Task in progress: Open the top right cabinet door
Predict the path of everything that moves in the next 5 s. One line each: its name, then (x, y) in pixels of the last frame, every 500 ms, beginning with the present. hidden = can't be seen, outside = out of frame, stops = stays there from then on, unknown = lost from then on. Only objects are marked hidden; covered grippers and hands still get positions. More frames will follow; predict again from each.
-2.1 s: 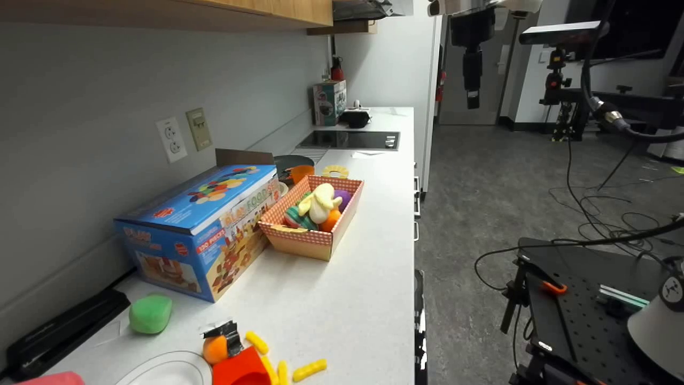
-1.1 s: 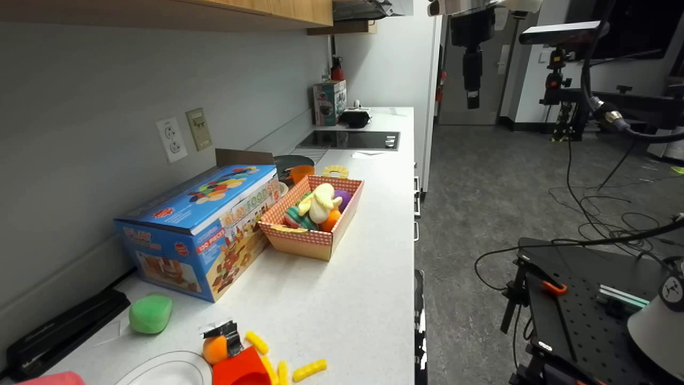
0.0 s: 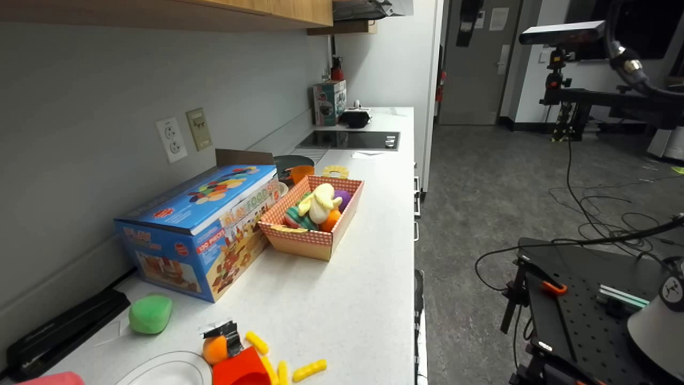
wooden cabinet door: (313, 11) (313, 11) (313, 11) (313, 11) (313, 11) (315, 11) (319, 11) (323, 11) (345, 10) (365, 10) (374, 10)

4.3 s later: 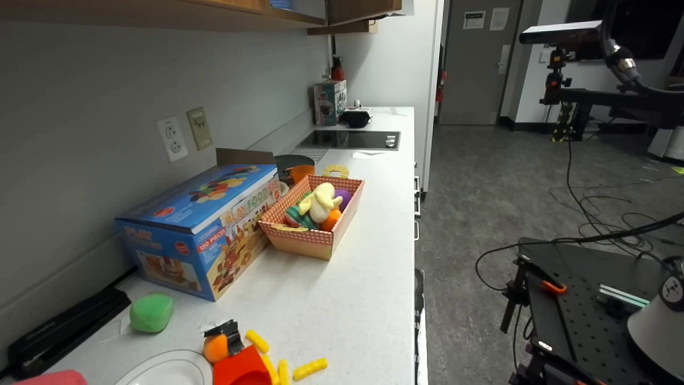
wooden cabinet door: (362, 10) (371, 10) (378, 10) (367, 10) (356, 10) (352, 10) (357, 10) stops

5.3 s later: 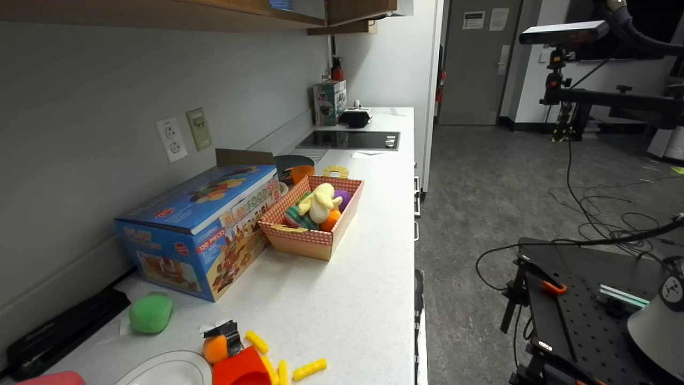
wooden cabinet door: (360, 10) (365, 10) (382, 10) (399, 10) stops

